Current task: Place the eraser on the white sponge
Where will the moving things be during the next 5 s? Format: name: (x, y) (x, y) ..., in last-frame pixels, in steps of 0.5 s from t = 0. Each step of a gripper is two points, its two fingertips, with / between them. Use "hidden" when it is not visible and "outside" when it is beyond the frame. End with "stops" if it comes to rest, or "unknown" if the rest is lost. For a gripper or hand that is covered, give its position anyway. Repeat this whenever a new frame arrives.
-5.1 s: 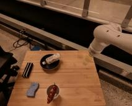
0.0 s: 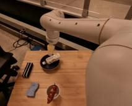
robot's right gripper: (51, 55)/(55, 42) (50, 55)/(54, 42) (45, 54)/(49, 41) (41, 53)/(46, 40) (33, 54)/(40, 41) (32, 57)/(39, 46) (32, 59)/(39, 48) (26, 59)/(35, 49) (22, 61)/(32, 52) (22, 60)/(32, 52) (23, 67)/(34, 59)

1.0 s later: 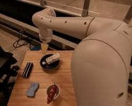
robot's right gripper: (45, 54)/(49, 41) (41, 53)/(46, 40) (33, 54)/(40, 41) (32, 57)/(39, 46) (32, 59)/(39, 48) (26, 59)/(35, 49) (22, 61)/(32, 52) (22, 60)/(32, 52) (23, 67)/(34, 59) (22, 71)/(33, 64) (21, 72)/(32, 64)

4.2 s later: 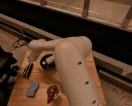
robot's right gripper: (23, 69)/(34, 62) (22, 71)/(32, 63) (21, 72)/(32, 64) (22, 72)/(33, 64) (22, 73)/(33, 65) (23, 73)/(33, 65) (23, 74)/(33, 66) (25, 73)/(32, 67) (26, 71)/(31, 67) (26, 72)/(31, 67) (24, 72)/(33, 63)

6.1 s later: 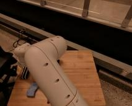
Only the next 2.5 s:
black eraser with white stripes: (26, 72) (25, 72) (25, 72) (24, 73) (24, 75) (24, 75)
robot's right gripper: (18, 75)/(29, 66) (14, 78)/(25, 68) (14, 78)/(25, 68) (15, 77)/(26, 67) (22, 71)/(31, 62) (24, 70)/(30, 64)

